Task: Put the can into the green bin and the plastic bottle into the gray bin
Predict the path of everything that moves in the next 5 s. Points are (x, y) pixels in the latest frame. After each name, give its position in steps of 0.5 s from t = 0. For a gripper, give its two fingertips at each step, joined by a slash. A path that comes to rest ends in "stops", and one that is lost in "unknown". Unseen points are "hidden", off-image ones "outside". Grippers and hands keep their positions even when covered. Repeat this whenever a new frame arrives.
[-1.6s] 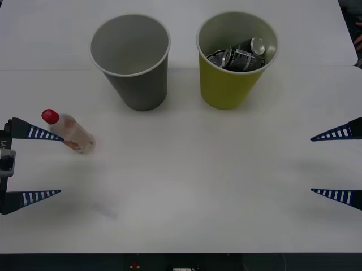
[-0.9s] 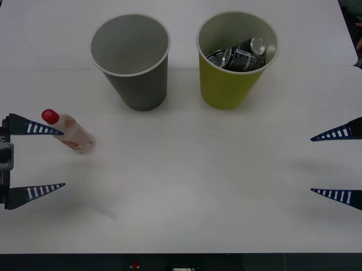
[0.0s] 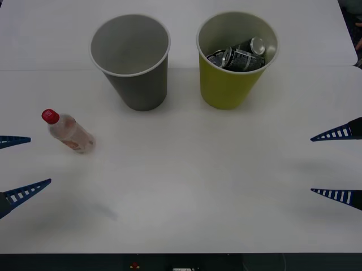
plastic bottle with red cap: (70, 133) (70, 133) (70, 133) (70, 133) (70, 133) (70, 133) (70, 133) (70, 133) (71, 133) (72, 130) (69, 123)
robot's left gripper: (48, 180)/(29, 142) (27, 189)/(4, 166) (35, 184)/(12, 168) (46, 173)/(19, 158) (55, 167)/(26, 154) (72, 155)/(42, 144) (88, 143)/(60, 132) (96, 136)/(67, 125) (89, 133)/(75, 127) (87, 130)/(81, 128) (83, 125)/(76, 121)

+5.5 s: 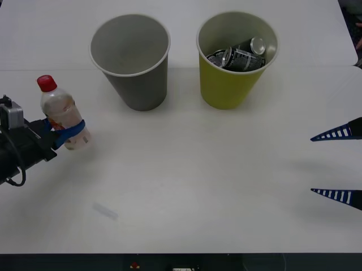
plastic bottle with red cap: (64, 115) (52, 100) (47, 78) (55, 49) (79, 26) (109, 16) (125, 15) (126, 49) (131, 66) (141, 64) (143, 64)
robot's left gripper: (80, 120)/(74, 116) (68, 109)/(63, 105) (63, 90)/(59, 86) (67, 62)/(61, 58) (91, 39)/(84, 34) (118, 24)/(111, 20) (134, 23)/(127, 19) (142, 29)/(118, 13) (130, 37)/(104, 17) (108, 54)/(88, 27) (84, 87)/(70, 51)

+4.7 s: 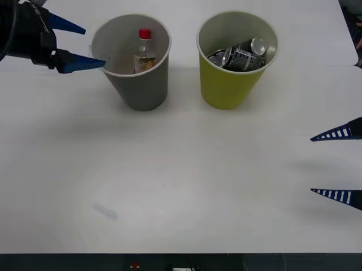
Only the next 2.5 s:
robot's left gripper: (98, 63)/(80, 34) (77, 100)/(66, 61) (61, 138)/(56, 93) (47, 171)/(49, 122) (37, 190)/(41, 139) (36, 195)/(40, 143)

